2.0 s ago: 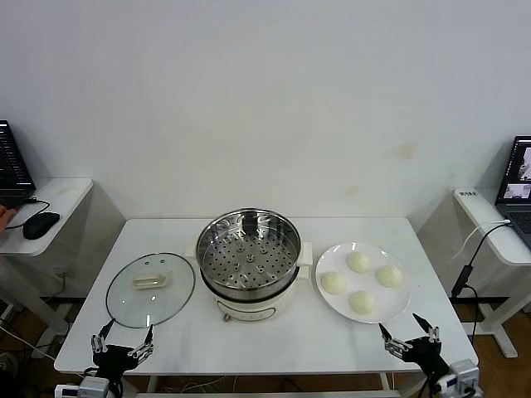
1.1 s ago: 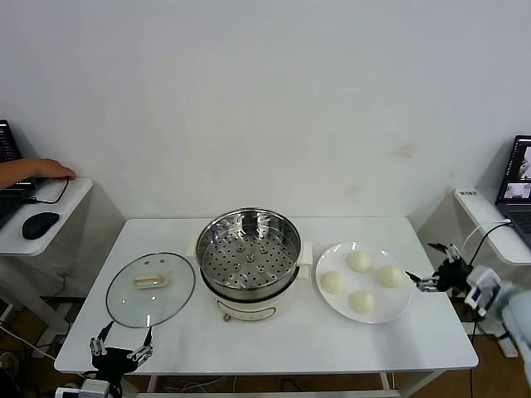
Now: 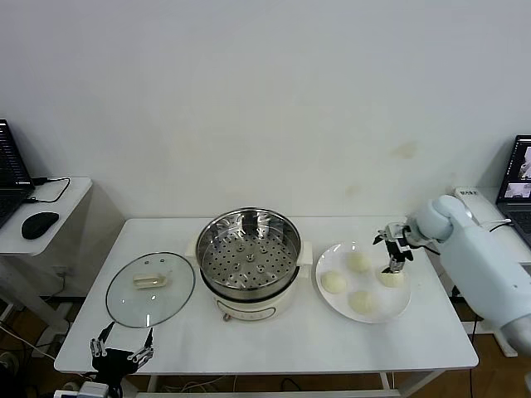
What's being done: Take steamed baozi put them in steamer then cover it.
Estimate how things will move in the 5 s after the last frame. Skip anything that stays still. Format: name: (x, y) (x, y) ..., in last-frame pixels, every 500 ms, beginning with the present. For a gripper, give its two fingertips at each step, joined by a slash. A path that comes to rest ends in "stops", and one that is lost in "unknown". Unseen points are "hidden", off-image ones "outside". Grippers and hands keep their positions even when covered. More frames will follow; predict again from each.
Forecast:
white steamed baozi: (358, 262) (358, 262) (358, 262) (358, 262) (341, 242) (319, 218) (296, 207) (273, 215) (249, 224) (247, 231) (247, 232)
robot's left gripper: (114, 321)/(152, 328) (117, 325)/(154, 332) (118, 329)/(155, 336) (121, 330)/(158, 336) (122, 329)/(158, 336) (115, 326)/(153, 333) (104, 327)/(143, 332) (100, 330)/(139, 335) (104, 334)/(142, 338) stops
robot's right gripper: (373, 246)/(381, 273) (359, 250)/(366, 275) (359, 251)/(365, 276) (362, 254)/(365, 272) (363, 245)/(365, 257) (331, 206)/(334, 220) (272, 195)/(282, 207) (246, 208)/(261, 215) (241, 220)/(256, 225) (241, 226)/(259, 233) (234, 219)/(261, 232)

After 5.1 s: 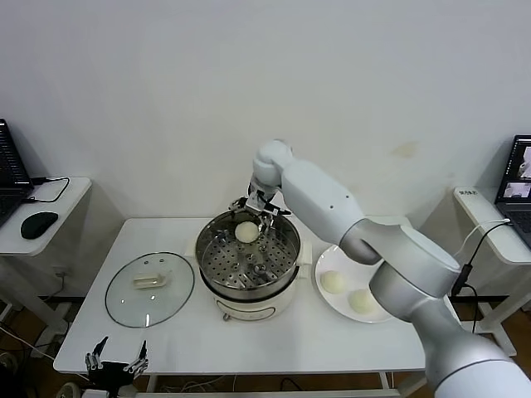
white steamed baozi: (334, 282) (334, 282) (334, 282) (334, 282) (334, 282) (334, 282) (334, 279) (335, 276) (337, 266) (320, 223) (278, 209)
robot's left gripper: (107, 336)/(145, 340) (110, 329)/(148, 335) (113, 325)/(150, 331) (115, 328)/(152, 334) (118, 331)/(155, 338) (119, 335)/(156, 341) (118, 337)/(155, 343) (117, 340)/(153, 346) (118, 335)/(154, 340) (110, 327)/(147, 333) (105, 323)/(144, 328)
robot's right gripper: (234, 217)/(260, 230) (258, 184)/(276, 211) (329, 197)/(337, 226) (347, 235)/(352, 262) (345, 260)/(349, 286) (341, 270)/(343, 296) (338, 272)/(340, 297) (337, 277)/(338, 293) (344, 258)/(344, 272) (326, 207)/(327, 222) (277, 201)/(279, 217)

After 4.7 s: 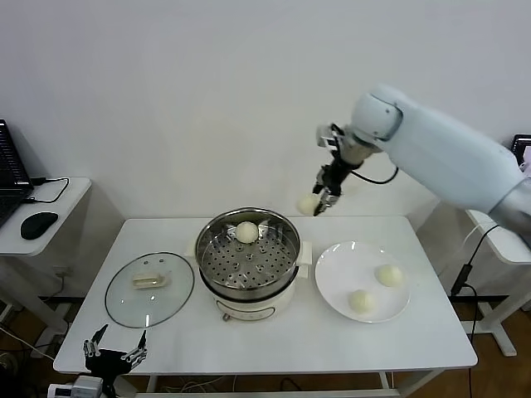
white steamed baozi: (309, 205) (257, 212) (246, 228) (235, 243) (227, 255) stops
robot's left gripper: (107, 324)/(145, 330) (105, 324)/(144, 329) (104, 323)/(144, 327) (109, 324)/(148, 328) (111, 325)/(149, 329) (114, 324)/(152, 329) (114, 326)/(152, 331) (114, 333)/(152, 338) (114, 335)/(151, 340) (116, 337)/(153, 341) (118, 339)/(154, 343)
robot's right gripper: (308, 198)/(310, 214) (259, 211)/(262, 226) (240, 237)/(242, 252) (234, 248)/(236, 263) (230, 240)/(232, 265) (255, 217)/(260, 244) (317, 215)/(323, 244) (355, 247)/(362, 275) (361, 275)/(368, 302) (362, 284)/(369, 311) (361, 288)/(367, 315)

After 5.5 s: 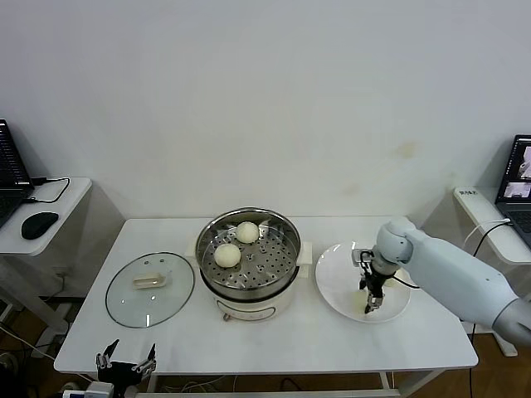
white steamed baozi: (363, 301) (366, 288) (345, 246) (290, 222) (256, 234) (248, 255) (247, 271) (247, 276) stops
robot's left gripper: (118, 339)/(154, 343) (120, 336)/(156, 340) (109, 332)/(146, 334) (96, 333)/(135, 333) (88, 337)/(128, 335) (89, 339)/(129, 337) (90, 339)/(130, 337) (91, 339)/(131, 337) (98, 336)/(137, 335) (107, 327)/(145, 328) (113, 328)/(151, 330)
robot's right gripper: (364, 292)/(368, 313) (368, 284)/(371, 303) (345, 232)/(350, 251) (277, 207)/(293, 226) (243, 230)/(265, 242) (236, 253)/(260, 259) (236, 269)/(260, 273) (235, 280)/(259, 282) (230, 256)/(263, 265) (264, 209)/(291, 231) (340, 209)/(350, 237)

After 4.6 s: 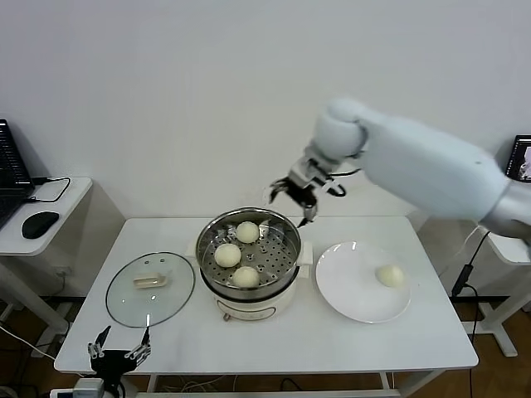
white steamed baozi: (389, 276) (389, 276) (389, 276) (389, 276) (389, 276) (389, 276) (387, 271) (372, 247) (334, 214) (287, 215) (269, 232)
robot's left gripper: (109, 325)/(147, 327) (113, 330)/(151, 331) (116, 335)/(153, 337) (116, 337)/(153, 339) (116, 338)/(153, 340) (118, 340)/(154, 341) (118, 340)/(155, 341) (117, 332)/(154, 335) (110, 325)/(148, 327) (107, 319)/(145, 322) (103, 318)/(142, 320)
robot's right gripper: (280, 202)/(303, 227) (348, 214)/(358, 242) (376, 245)/(383, 271) (388, 260)/(396, 285) (391, 264)/(397, 289) (392, 265)/(397, 290) (390, 267)/(392, 282) (380, 242)/(382, 257) (338, 206)/(339, 222) (288, 209)/(291, 225) (272, 227)/(275, 242)

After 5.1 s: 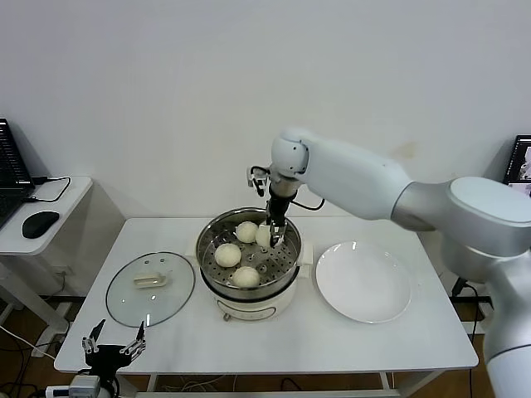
white steamed baozi: (267, 235) (270, 247) stops
robot's left gripper: (104, 319)/(143, 321) (106, 319)/(144, 321) (108, 315)/(146, 317) (104, 303)/(142, 304) (100, 292)/(140, 295) (98, 277)/(138, 283) (114, 268)/(143, 284) (138, 271)/(149, 291) (140, 265)/(145, 286) (140, 259)/(146, 280) (140, 251)/(147, 271)
robot's right gripper: (271, 231)/(273, 246) (273, 241)/(275, 256) (276, 225)/(278, 250) (276, 162)/(266, 191) (333, 150)/(306, 168) (387, 211)/(356, 218) (408, 268)/(377, 272) (413, 288)/(381, 290) (416, 293)/(385, 294) (420, 297)/(389, 298) (423, 299)/(391, 300)

